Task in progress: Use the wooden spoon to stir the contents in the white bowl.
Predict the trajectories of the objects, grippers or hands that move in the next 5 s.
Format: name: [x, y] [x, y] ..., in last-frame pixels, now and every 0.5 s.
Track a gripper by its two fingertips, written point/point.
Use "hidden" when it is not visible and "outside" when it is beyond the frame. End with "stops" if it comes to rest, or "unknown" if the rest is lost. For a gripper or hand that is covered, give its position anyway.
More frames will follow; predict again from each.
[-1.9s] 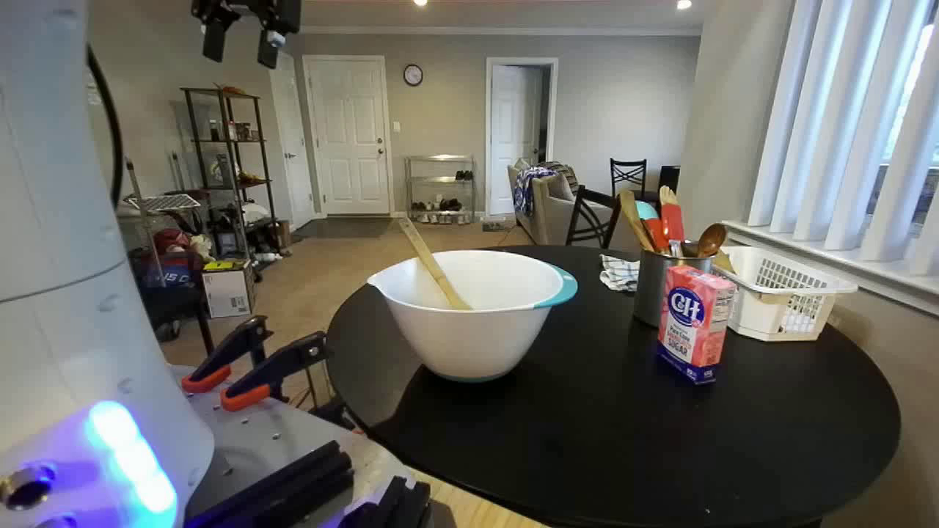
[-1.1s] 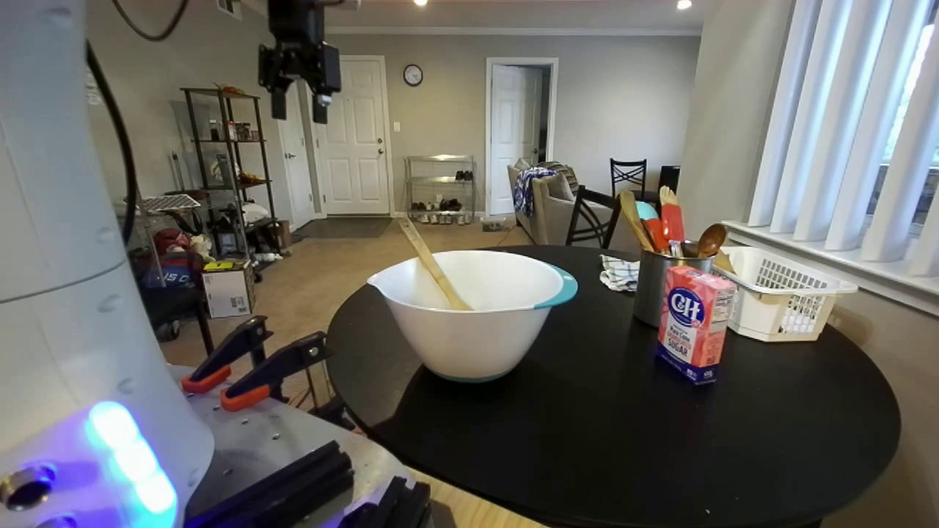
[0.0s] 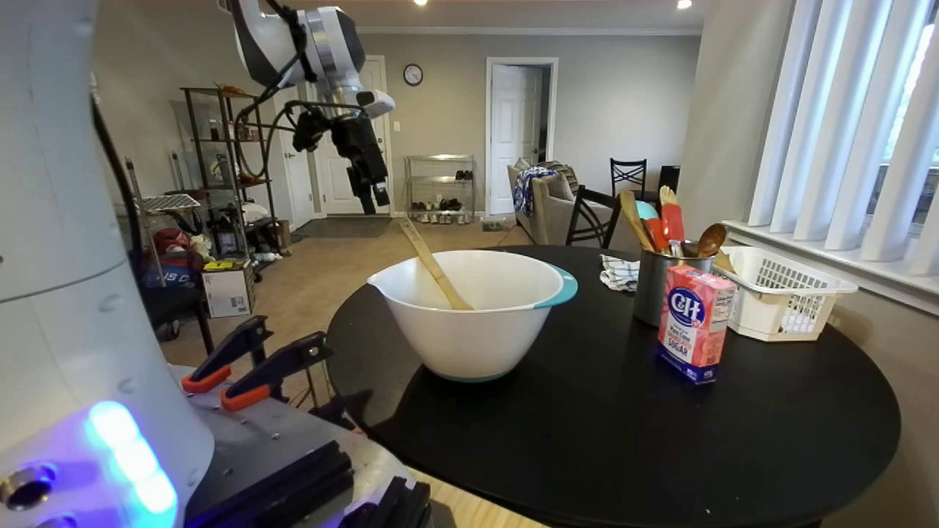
gripper: [384, 205]/[372, 214] [392, 208]/[380, 223] [414, 218]/[402, 237] [407, 216]/[395, 237] [387, 216]/[377, 240] [373, 216]/[363, 240] [378, 218]/[368, 241] [407, 222]/[400, 246] [415, 222]/[410, 247] [426, 228]/[423, 253] [426, 229]/[423, 254]

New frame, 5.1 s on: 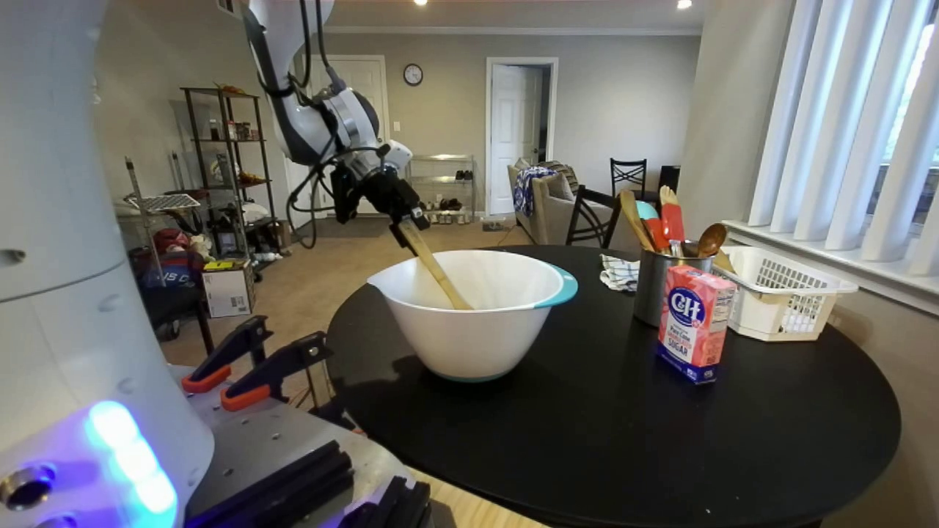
gripper: [426, 228]/[422, 253] [424, 227]/[420, 252] [430, 223]/[424, 249] [425, 226]/[415, 253] [424, 230]/[414, 258] [427, 228]/[417, 257] [428, 236]/[420, 255] [427, 240]/[425, 245] [427, 237]/[425, 241] [428, 238]/[426, 241] [448, 225]/[448, 227]

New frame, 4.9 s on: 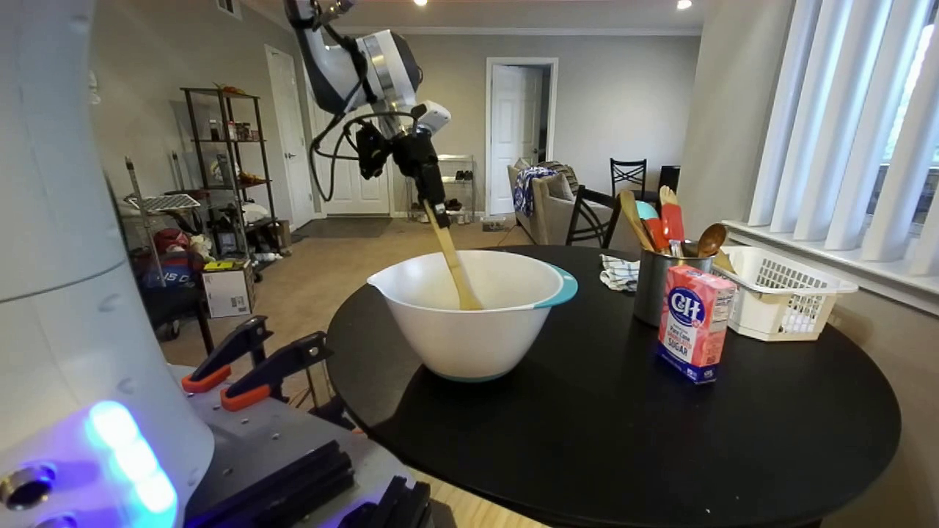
wooden spoon: [456, 268] [454, 270] [451, 271] [450, 271] [450, 270] [449, 269] [466, 267] [468, 266] [453, 269] [433, 272] [427, 276]
gripper: [446, 226]/[446, 229] [453, 223]/[454, 224] [450, 218]/[453, 218] [448, 220]/[452, 220] [442, 229]/[448, 229] [440, 230]/[446, 230] [456, 224]/[462, 222] [448, 219]/[453, 217] [432, 224]/[436, 222] [414, 224]/[418, 223] [410, 227]/[415, 228]

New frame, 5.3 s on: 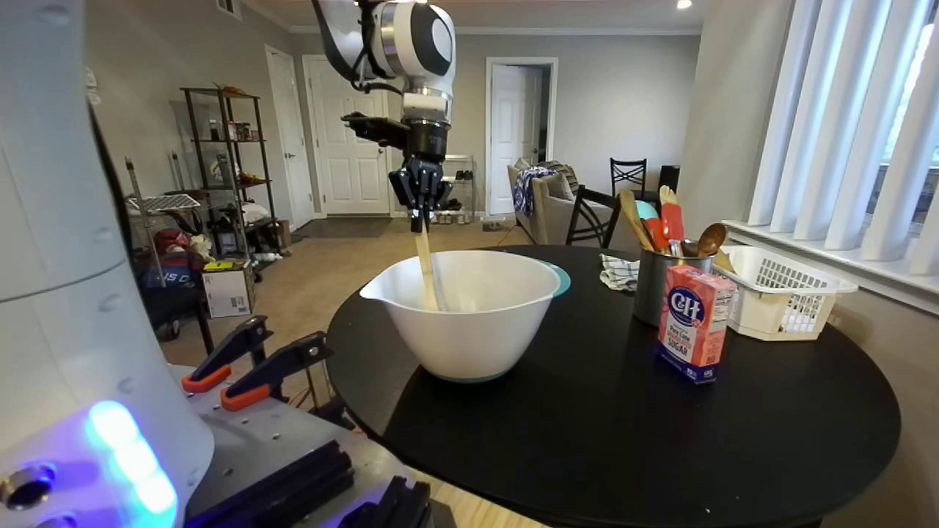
wooden spoon: [428, 279] [453, 282] [462, 279] [448, 274] [433, 272] [430, 273] [431, 277] [438, 282] [446, 283] [456, 278] [445, 271]
gripper: [418, 232]/[422, 233] [433, 241]/[437, 241] [441, 237]/[443, 236] [419, 230]/[422, 229] [411, 228]/[416, 228] [415, 228]/[420, 228] [414, 234]/[419, 234] [423, 243]/[428, 243] [426, 246]/[431, 245] [428, 238]/[432, 237] [416, 228]/[419, 226]

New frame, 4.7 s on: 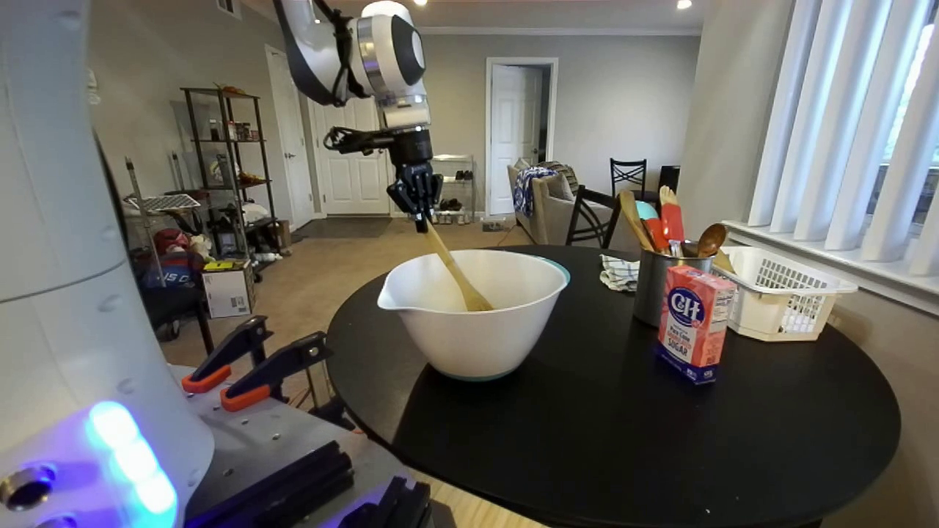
wooden spoon: [458, 274] [434, 267] [430, 269] [426, 271] [427, 273] [440, 274] [456, 273] [453, 264] [433, 264] stops
gripper: [423, 232]/[427, 230] [401, 226]/[405, 225] [399, 223]/[403, 223] [403, 225]/[408, 224] [409, 232]/[414, 232] [417, 239]/[422, 238] [421, 234]/[425, 233] [411, 224]/[415, 222] [395, 218]/[400, 216] [400, 217]/[405, 215] [408, 226]/[413, 225]

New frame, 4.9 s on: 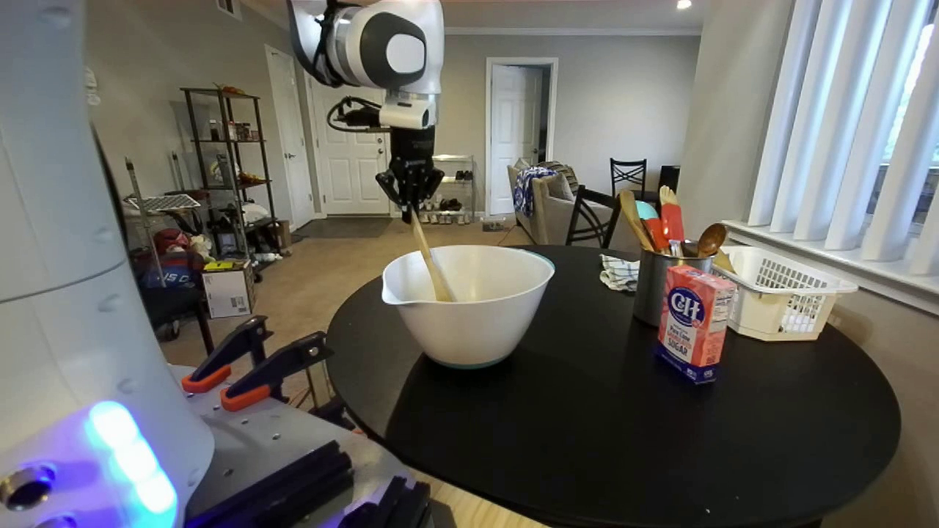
gripper: [407, 222]/[412, 221] [407, 234]/[412, 233] [410, 237]/[414, 235] [396, 216]/[399, 215] [378, 204]/[383, 202] [391, 206]/[397, 205] [399, 219]/[405, 218] [407, 227]/[413, 226] [413, 226]/[418, 224] [409, 222]/[413, 220] [403, 221]/[406, 218]

